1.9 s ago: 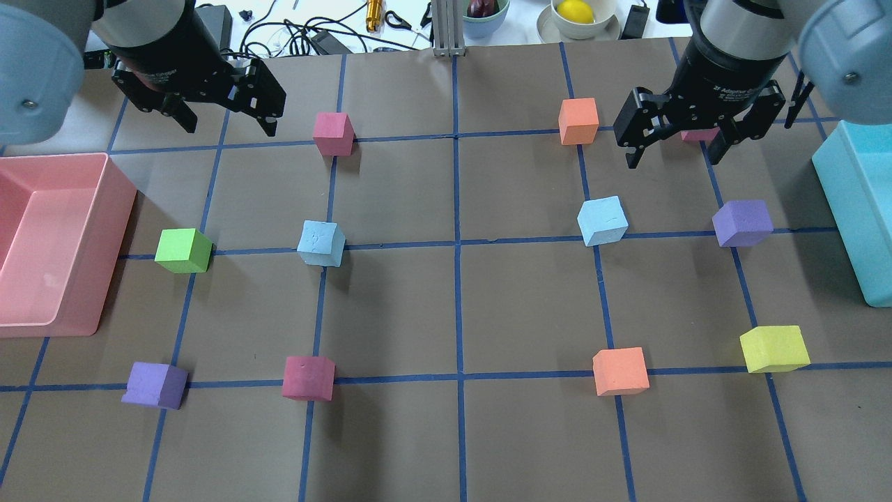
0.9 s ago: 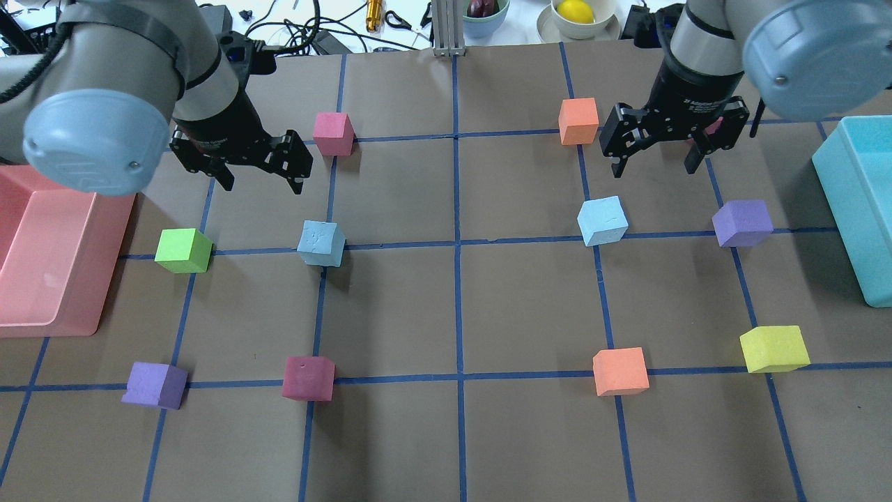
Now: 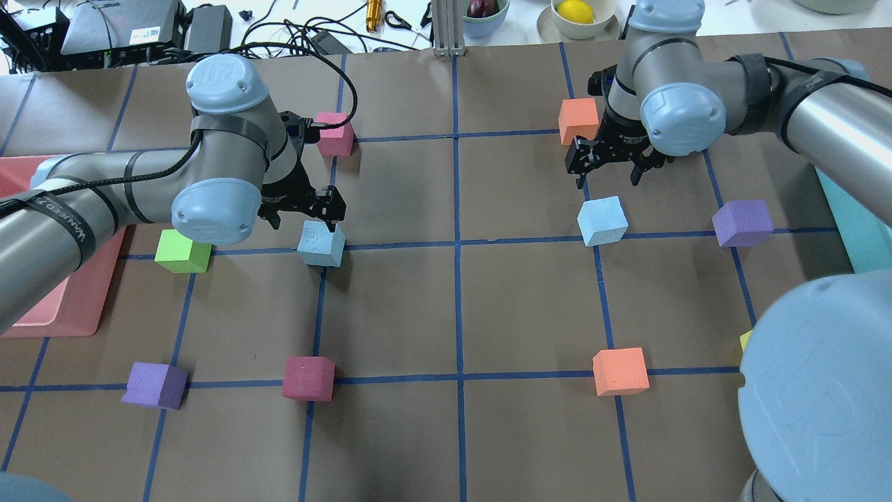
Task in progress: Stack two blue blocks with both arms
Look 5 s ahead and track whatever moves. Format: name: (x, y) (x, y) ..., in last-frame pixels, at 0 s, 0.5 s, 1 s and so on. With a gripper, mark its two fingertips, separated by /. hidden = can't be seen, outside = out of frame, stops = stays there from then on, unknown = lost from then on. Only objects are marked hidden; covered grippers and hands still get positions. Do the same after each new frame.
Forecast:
light blue block: (321, 243) (321, 243) (321, 243) (322, 243) (323, 240) (319, 225) (316, 206) (316, 187) (318, 170) (333, 170) (352, 172)
light blue block: (602, 220) (602, 220) (600, 217) (584, 205) (533, 187) (472, 192) (461, 203) stops
robot's left gripper: (281, 226)/(332, 228) (292, 238)/(340, 240) (302, 247)/(343, 248) (313, 249)/(340, 251) (312, 243)/(340, 245) (310, 228)/(337, 230) (307, 210)/(335, 212) (306, 189)/(335, 190) (306, 173)/(335, 173) (319, 174)/(349, 174) (342, 177)/(371, 176)
robot's right gripper: (583, 183)/(633, 180) (580, 211)/(629, 209) (585, 217)/(620, 215) (571, 197)/(599, 196) (500, 175)/(528, 176) (457, 187)/(485, 189) (450, 198)/(477, 199) (449, 202)/(475, 203) (445, 203)/(473, 205) (438, 193)/(485, 196) (487, 148)/(540, 152)

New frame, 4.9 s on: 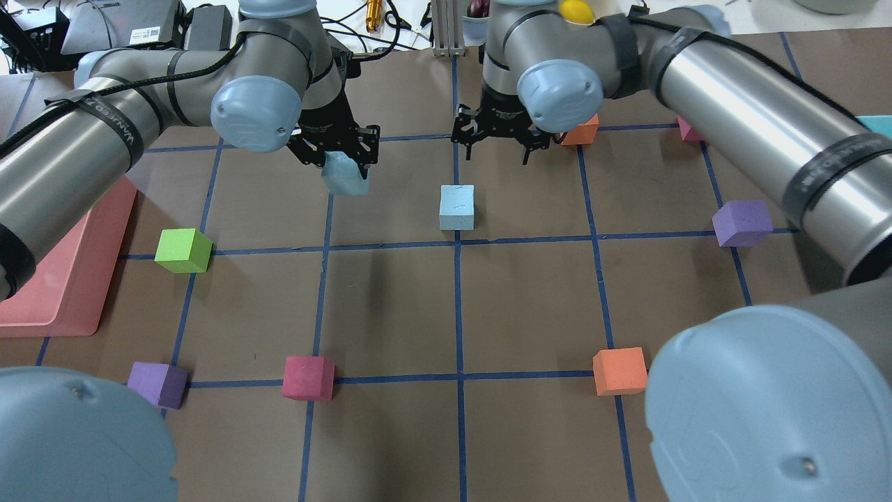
light blue block: (346, 172) (383, 176) (420, 180) (453, 185) stops
robot's left gripper: (335, 177)/(364, 176) (383, 179)/(414, 176) (423, 186)/(452, 184) (440, 187)/(468, 184) (442, 193)/(471, 190) (441, 198)/(469, 196) (440, 201)/(471, 197) (432, 186)/(479, 178) (367, 156)/(423, 150) (254, 142)/(318, 145) (218, 139)/(288, 147)
robot's right gripper: (473, 156)/(524, 160) (553, 126)/(613, 128) (607, 133)/(676, 133) (614, 164)/(686, 164) (624, 159)/(698, 159) (633, 153)/(709, 152) stops

